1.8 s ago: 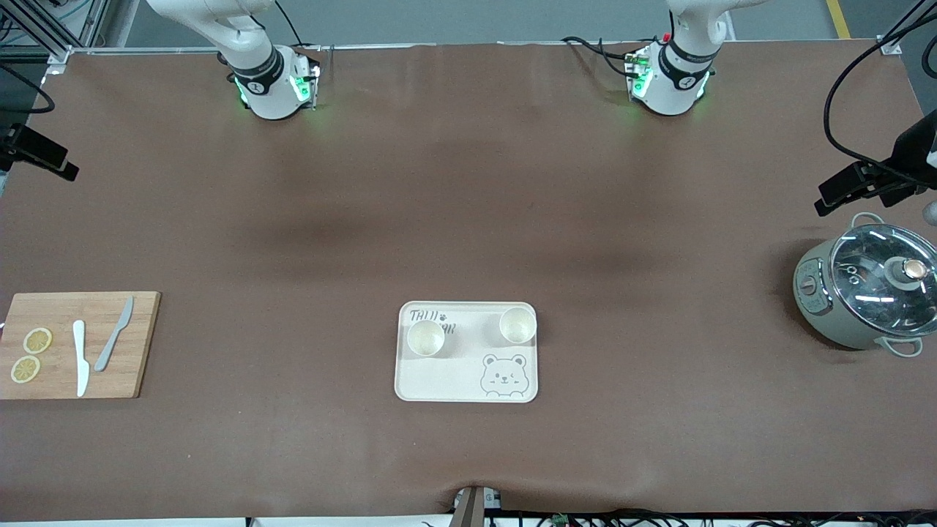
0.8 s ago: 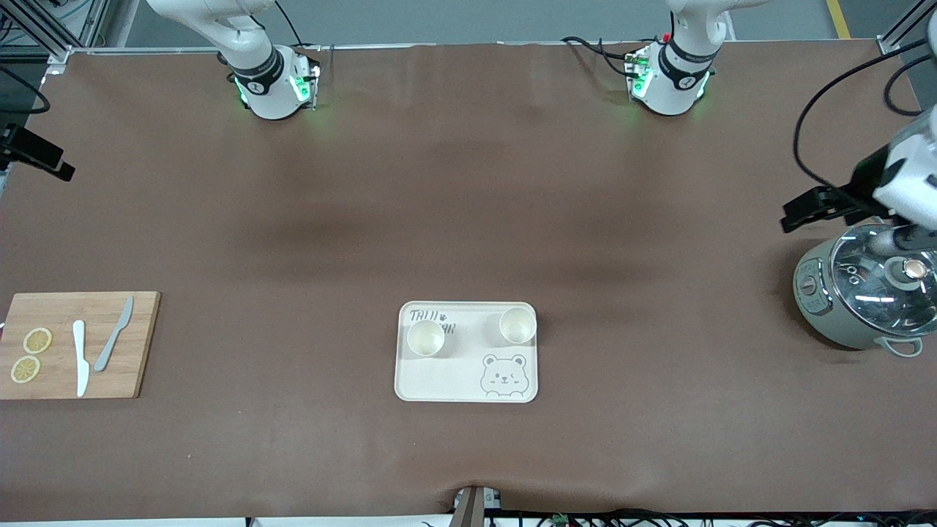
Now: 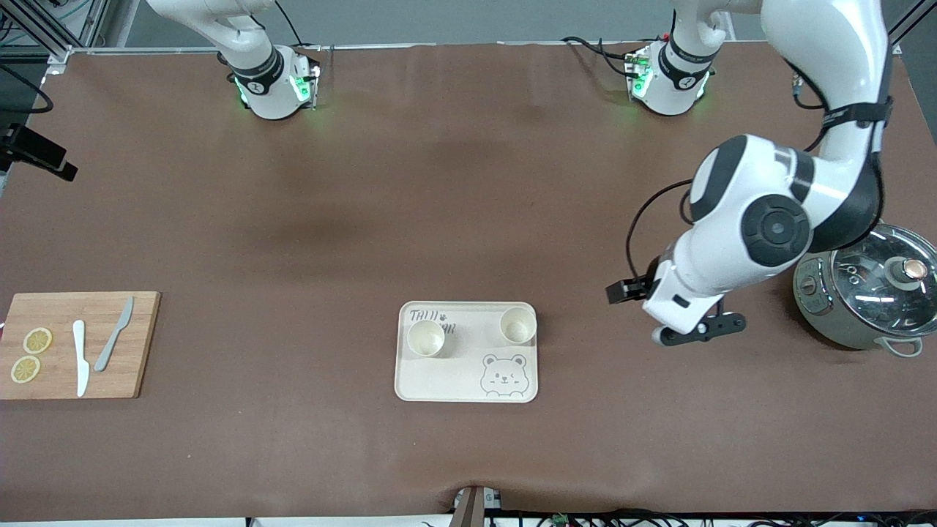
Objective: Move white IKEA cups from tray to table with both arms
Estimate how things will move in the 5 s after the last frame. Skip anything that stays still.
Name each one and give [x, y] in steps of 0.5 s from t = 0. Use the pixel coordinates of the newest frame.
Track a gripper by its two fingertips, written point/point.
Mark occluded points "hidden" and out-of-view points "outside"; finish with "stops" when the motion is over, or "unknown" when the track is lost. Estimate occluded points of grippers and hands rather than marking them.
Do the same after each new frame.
white cup: [517, 325] [517, 325] [517, 325] [517, 325] [519, 324] [522, 332] [572, 345] [598, 337] [627, 335] [657, 330] [677, 322]
robot's left gripper: [616, 298]/[663, 288] [555, 314]/[599, 302] [522, 314]/[564, 304] [518, 321]/[551, 313] [530, 322]/[538, 320] [537, 330]/[538, 329] [585, 343]/[586, 343] [622, 335]/[624, 334] [642, 330]/[644, 330] [677, 325]/[678, 325] [689, 317]/[691, 316]
robot's right gripper: [12, 166]/[72, 175] [21, 167]/[82, 175] [21, 167]/[82, 175] [20, 167]/[81, 175] [20, 167]/[81, 175] [20, 167]/[81, 175] [18, 169]/[79, 177] [58, 214]/[115, 223] [159, 264]/[205, 274] [317, 284]/[356, 303] [364, 312]/[395, 335]

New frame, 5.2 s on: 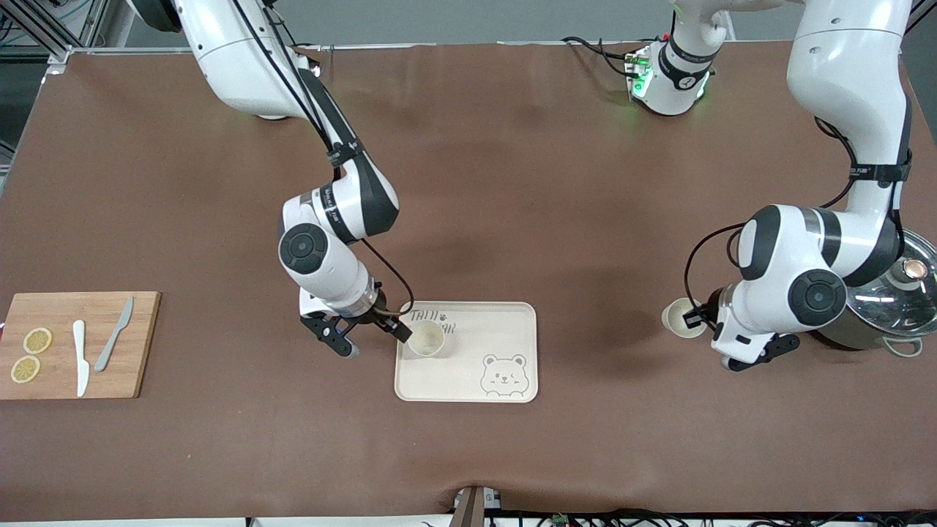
white cup: [426, 338] [426, 338] [408, 335] [389, 332] [356, 321] [263, 280] [215, 250] stops
robot's left gripper: [697, 312]/[699, 312] [703, 307]/[704, 306] [699, 307]/[702, 306] [694, 311]/[709, 304] [704, 327]/[740, 310] [734, 335]/[775, 320] [757, 334]/[799, 318] [751, 317]/[797, 302] [760, 311]/[808, 296] [765, 313]/[813, 298] [769, 310]/[818, 295]
robot's right gripper: [374, 313]/[404, 337] [391, 312]/[418, 334] [411, 316]/[423, 327] [413, 321]/[414, 321] [339, 315]/[340, 316] [241, 272]/[242, 273] [194, 246]/[195, 246] [194, 253]/[195, 253] [196, 253]/[208, 255] [159, 249]/[196, 252] [75, 260]/[123, 262]

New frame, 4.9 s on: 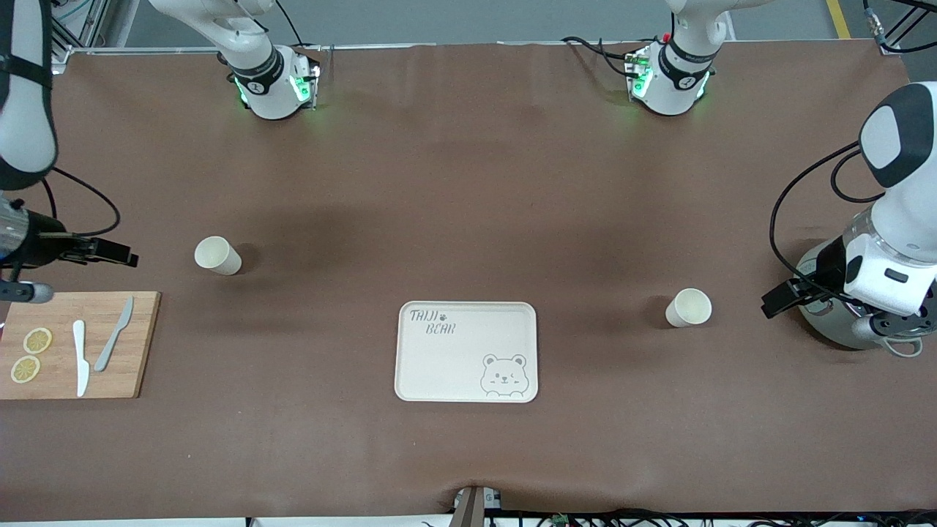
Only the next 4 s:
robot's left gripper: [768, 313]/[817, 297] [798, 282]/[851, 265] [815, 262]/[874, 247] [837, 191]/[906, 183] [806, 158]/[870, 154] [795, 153]/[858, 149] [791, 162]/[854, 158] [798, 162]/[862, 159] [800, 162]/[864, 158]
robot's right gripper: [86, 260]/[133, 262] [34, 250]/[88, 251] [29, 196]/[88, 195] [14, 183]/[76, 185] [13, 182]/[75, 185] [13, 182]/[74, 185] [15, 181]/[76, 183] stops

